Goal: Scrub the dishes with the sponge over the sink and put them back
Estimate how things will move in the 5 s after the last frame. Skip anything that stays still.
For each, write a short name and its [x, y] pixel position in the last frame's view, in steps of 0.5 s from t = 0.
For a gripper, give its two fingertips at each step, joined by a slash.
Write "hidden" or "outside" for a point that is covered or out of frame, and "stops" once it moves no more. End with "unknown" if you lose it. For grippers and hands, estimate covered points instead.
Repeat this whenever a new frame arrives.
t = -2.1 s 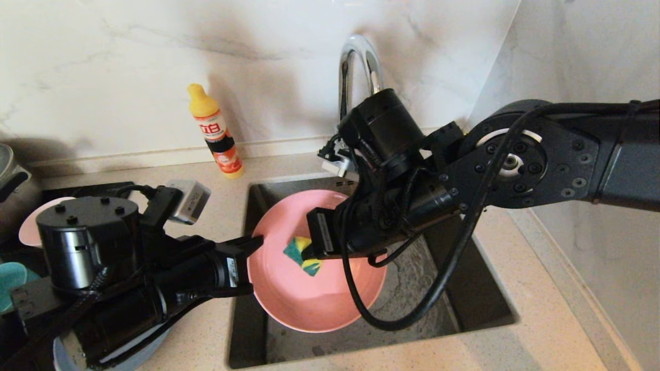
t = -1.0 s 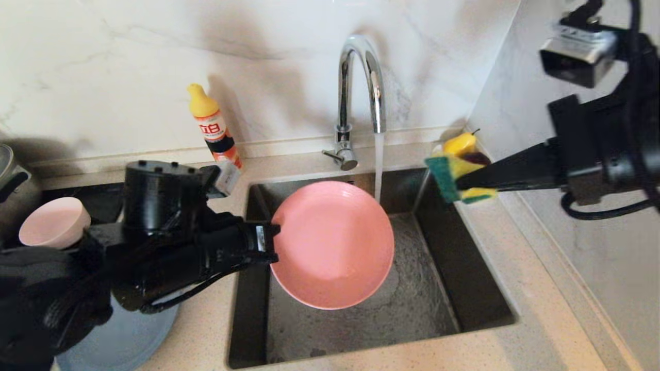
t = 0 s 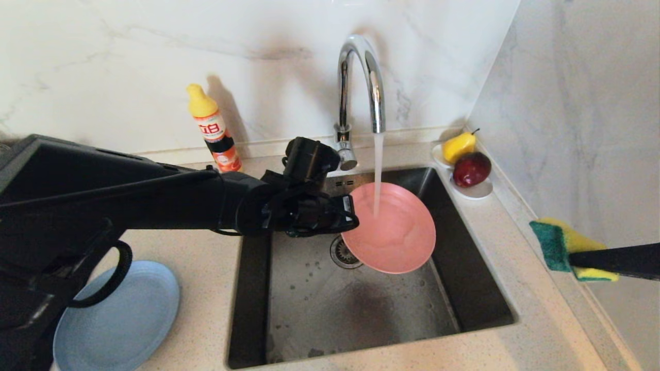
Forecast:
pink plate: [388, 228] [370, 234] [312, 223] [277, 208] [265, 196] [257, 191] [250, 196] [214, 199] [156, 204] [145, 210] [152, 211]
yellow and green sponge: [572, 250] [572, 262] [562, 270] [550, 270] [547, 276] [543, 281] [540, 286] [535, 286] [523, 280] stops
robot's left gripper: [340, 216]/[341, 216] [339, 225]/[340, 225] [260, 211]/[260, 211] [235, 192]/[236, 192] [206, 193]/[206, 192] [211, 177]/[211, 177] [210, 184]/[210, 184] [160, 198]/[160, 198] [90, 216]/[91, 216] [92, 225]/[93, 225] [106, 225]/[107, 225]
robot's right gripper: [575, 258]/[576, 258] [576, 271]/[576, 271] [560, 274]/[561, 275] [553, 279]/[553, 279] [547, 288]/[547, 289] [545, 289]/[545, 289] [543, 294]/[544, 294] [540, 298]/[541, 298] [524, 291]/[524, 291] [521, 294]/[521, 294] [522, 289]/[523, 289]

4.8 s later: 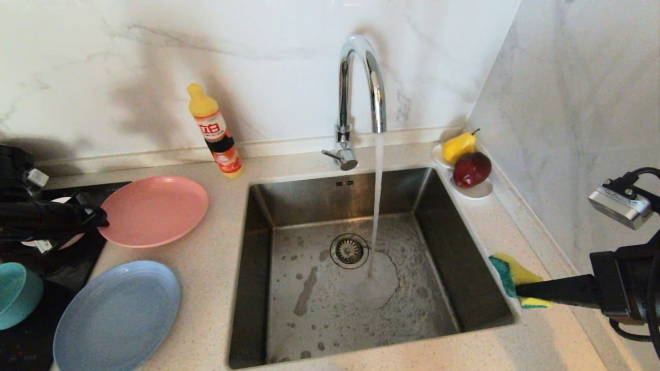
yellow and green sponge: [519, 280] [520, 281] [521, 281] [519, 283] [517, 287] [514, 294] [512, 294] [512, 301] stops
robot's left gripper: [104, 225]/[104, 225] [107, 224]/[108, 223] [100, 224]/[100, 223] [86, 232]/[108, 217] [55, 260]/[75, 251] [46, 313]/[53, 311] [63, 314]/[100, 292] [67, 313]/[112, 283] [46, 291]/[98, 257] [45, 308]/[101, 275] [58, 313]/[110, 278]
robot's right gripper: [522, 289]/[522, 289] [522, 288]/[523, 288] [523, 289]/[523, 290] [521, 291]/[522, 291] [521, 294]/[522, 294] [516, 304]/[517, 305] [513, 302]/[513, 302] [514, 309]/[514, 310] stops

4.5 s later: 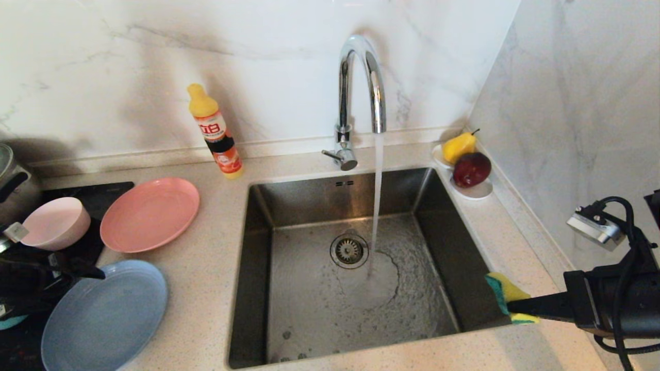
pink plate: [150, 214] [150, 214] [150, 214] [150, 214] [150, 214] [154, 201] stops
blue plate: [105, 317] [113, 317] [122, 317] [127, 317] [135, 316] [154, 291] [150, 285] [155, 272] [203, 270] [273, 256] [342, 241]
yellow and green sponge: [511, 299] [513, 299] [514, 300] [514, 299] [514, 299] [514, 299] [514, 299] [515, 298] [519, 297] [530, 294] [540, 291]
robot's left gripper: [46, 309]/[101, 275] [59, 313]/[111, 278] [73, 313]/[122, 278] [80, 317]/[128, 282] [91, 311]/[120, 291] [102, 317]/[103, 316] [88, 306]/[89, 306] [71, 278]/[72, 278] [131, 271]/[132, 270] [236, 236]/[237, 236] [296, 238]/[296, 238]
robot's right gripper: [512, 306]/[513, 306] [512, 308]/[512, 308] [515, 308]/[515, 309] [515, 307]/[516, 307] [514, 307]/[515, 307] [515, 307]/[516, 307] [516, 306]/[516, 307] [516, 305]/[517, 306] [520, 304]/[521, 304] [534, 298]/[535, 298] [543, 298]/[543, 299]

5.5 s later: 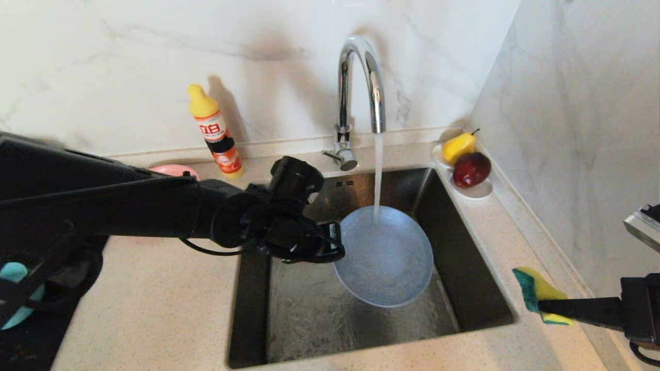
blue plate: [383, 257] [362, 257] [291, 239] [282, 224] [282, 258] [298, 295] [305, 299] stops
yellow and green sponge: [541, 296] [541, 297] [537, 301] [537, 299] [515, 287] [461, 306] [387, 322] [323, 329] [295, 327] [289, 327] [299, 309]
robot's left gripper: [332, 251]/[333, 251] [317, 252]/[318, 252] [251, 233]/[251, 233] [237, 216]/[238, 216] [224, 258]/[224, 258] [233, 281]/[234, 281] [244, 282]/[244, 282] stops
robot's right gripper: [544, 304]/[544, 305] [542, 305]/[543, 306] [539, 311]/[540, 311] [537, 308]/[538, 308] [525, 299]/[526, 299] [465, 316]/[465, 316] [386, 335]/[386, 335] [321, 336]/[322, 336] [293, 333]/[294, 332] [285, 333]/[286, 332] [292, 314]/[293, 314]

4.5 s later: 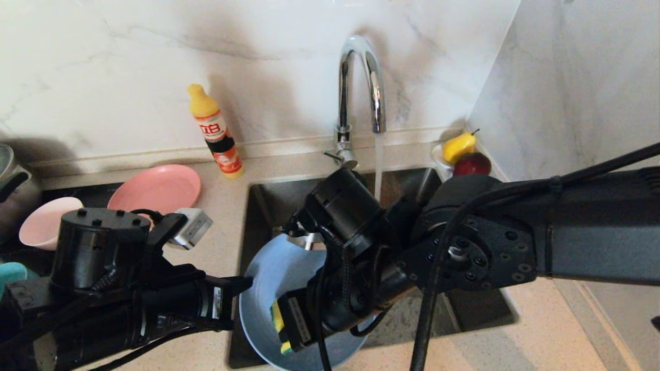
blue plate: [307, 301] [307, 301] [306, 302] [306, 297] [306, 298] [306, 301] [306, 296] [306, 290] [321, 264] [345, 245] [365, 244]
yellow and green sponge: [289, 327] [299, 308] [310, 289] [331, 303] [312, 320] [286, 310] [309, 313] [333, 311] [429, 241] [556, 230] [599, 271]
robot's left gripper: [247, 282]/[248, 282] [246, 284]/[247, 284] [244, 285]/[245, 285] [244, 280]/[245, 280] [245, 281]/[245, 281] [245, 284]/[245, 284] [243, 282]/[243, 282] [244, 276]/[244, 276] [264, 259]/[264, 259] [295, 238]/[295, 238] [325, 237]/[326, 237]
robot's right gripper: [285, 333]/[286, 332] [293, 312]/[294, 312] [313, 288]/[314, 288] [340, 305]/[341, 305] [312, 326]/[313, 326] [283, 308]/[284, 308] [308, 287]/[309, 287] [338, 317]/[339, 317] [423, 232]/[424, 232] [582, 254]/[582, 254] [608, 282]/[608, 282]

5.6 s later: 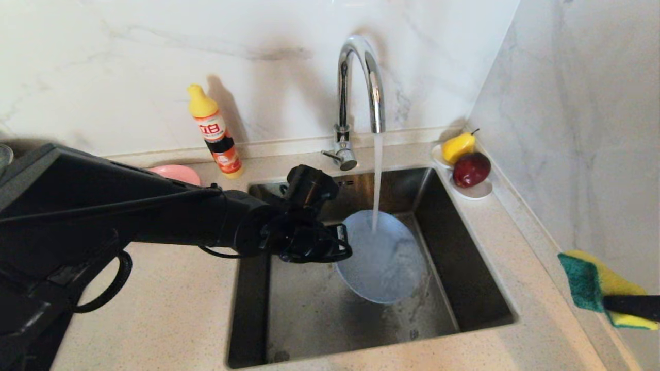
blue plate: [378, 257] [311, 241] [268, 225] [267, 213] [266, 209] [249, 215] [191, 247] [138, 276] [129, 278] [123, 285] [122, 290]
yellow and green sponge: [606, 290] [597, 297] [589, 307] [585, 316] [582, 321] [578, 319] [554, 306] [530, 295] [525, 289] [521, 290] [518, 291]
robot's left gripper: [332, 247]/[333, 247] [259, 231]/[260, 231] [224, 213]/[225, 213] [223, 201]/[224, 201] [224, 195]/[225, 195] [200, 205]/[200, 205] [109, 248]/[110, 247] [71, 280]/[71, 280] [64, 291]/[65, 291] [57, 306]/[57, 305] [47, 307]/[76, 290]
robot's right gripper: [610, 302]/[610, 302] [599, 316]/[599, 316] [593, 319]/[594, 319] [590, 329]/[590, 329] [585, 330]/[586, 330] [581, 332]/[582, 332] [554, 311]/[554, 311] [532, 305]/[532, 305] [526, 297]/[527, 297] [523, 297]/[523, 297] [520, 298]/[521, 298]

